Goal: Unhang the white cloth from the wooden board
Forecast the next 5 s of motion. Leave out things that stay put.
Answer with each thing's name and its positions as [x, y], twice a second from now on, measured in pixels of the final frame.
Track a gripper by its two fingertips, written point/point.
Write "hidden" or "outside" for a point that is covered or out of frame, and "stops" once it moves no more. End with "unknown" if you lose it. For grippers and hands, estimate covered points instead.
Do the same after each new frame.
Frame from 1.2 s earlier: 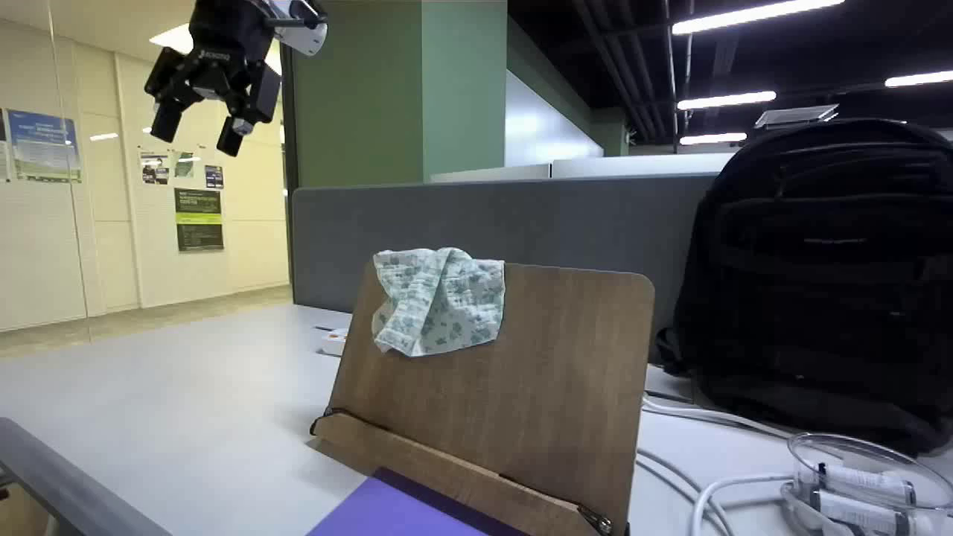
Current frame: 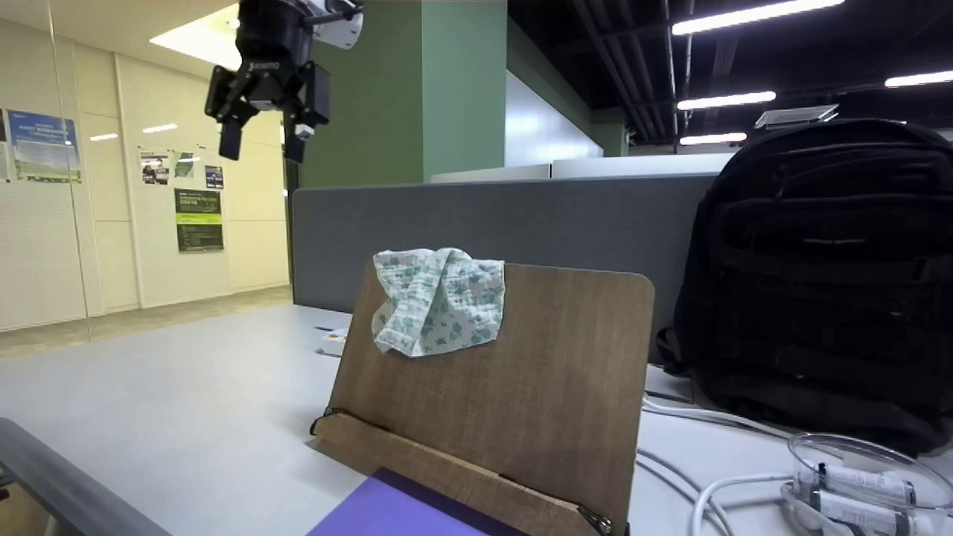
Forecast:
white cloth with green pattern: [438, 301] [438, 301] [438, 301] [438, 301] [438, 301] [433, 301] [415, 298] [372, 281] [328, 284] [295, 333] [272, 363]
black two-finger gripper: [229, 156]/[293, 159] [329, 167]/[391, 157] [368, 183]/[427, 177] [391, 212]/[451, 207] [406, 245]/[463, 242] [412, 265]/[451, 265] [401, 263]/[412, 266] [371, 233]/[377, 234] [330, 229]/[336, 230] [289, 280]/[295, 280] [255, 317]/[265, 318]

